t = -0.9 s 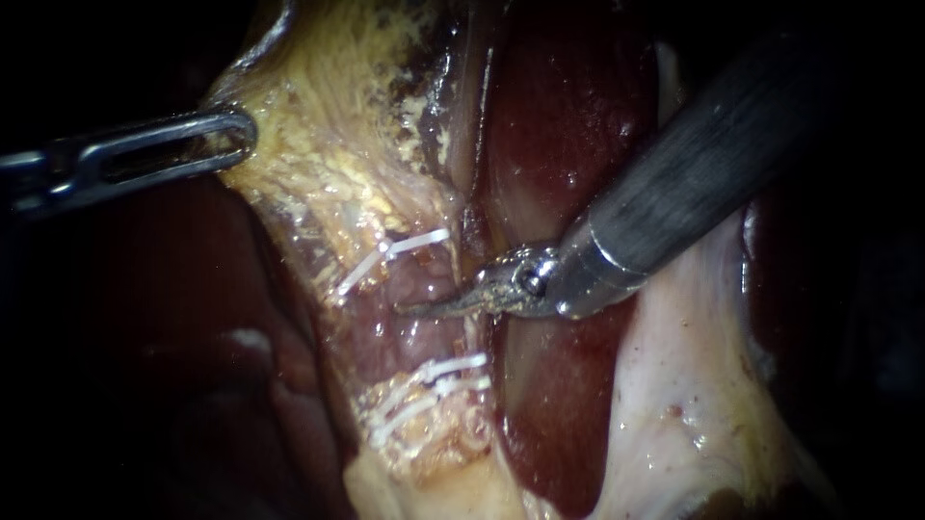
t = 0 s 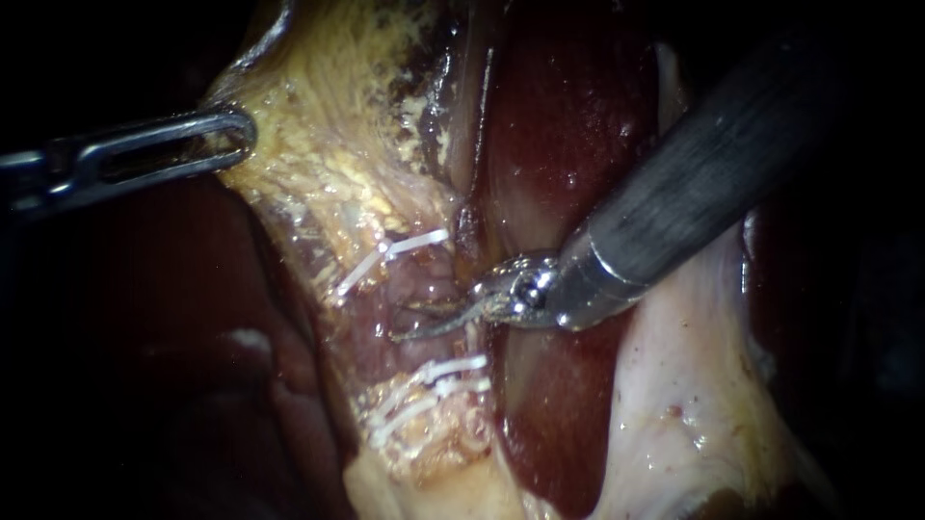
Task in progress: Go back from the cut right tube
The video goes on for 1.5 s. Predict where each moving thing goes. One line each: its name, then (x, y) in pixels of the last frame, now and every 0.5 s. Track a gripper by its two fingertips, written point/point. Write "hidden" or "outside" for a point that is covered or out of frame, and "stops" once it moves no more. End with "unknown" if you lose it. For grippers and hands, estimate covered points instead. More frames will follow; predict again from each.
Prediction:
right gripper: (406, 305)/(390, 338) (460, 289)/(463, 344) (516, 266)/(530, 337) (551, 246)/(565, 319)

